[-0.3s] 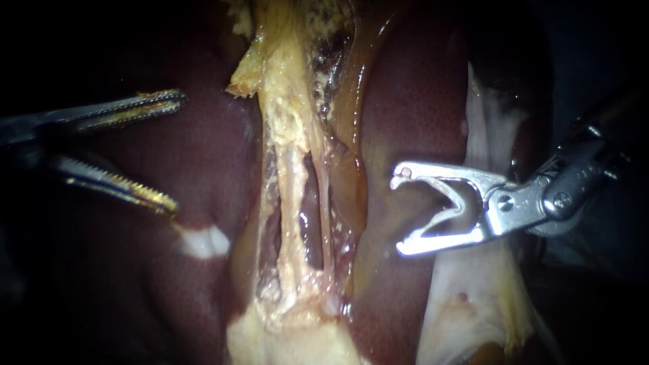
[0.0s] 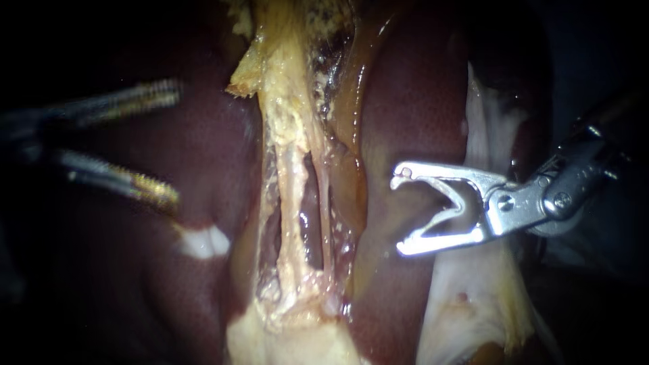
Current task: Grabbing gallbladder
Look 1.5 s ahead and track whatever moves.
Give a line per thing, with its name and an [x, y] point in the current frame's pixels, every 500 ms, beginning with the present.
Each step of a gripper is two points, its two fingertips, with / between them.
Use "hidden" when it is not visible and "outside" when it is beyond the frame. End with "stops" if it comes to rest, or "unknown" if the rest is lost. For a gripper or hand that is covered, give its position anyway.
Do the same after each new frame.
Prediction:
left gripper: [180, 90]/[175, 199] [207, 53]/[220, 132] [239, 53]/[256, 104] [266, 66]/[278, 84]

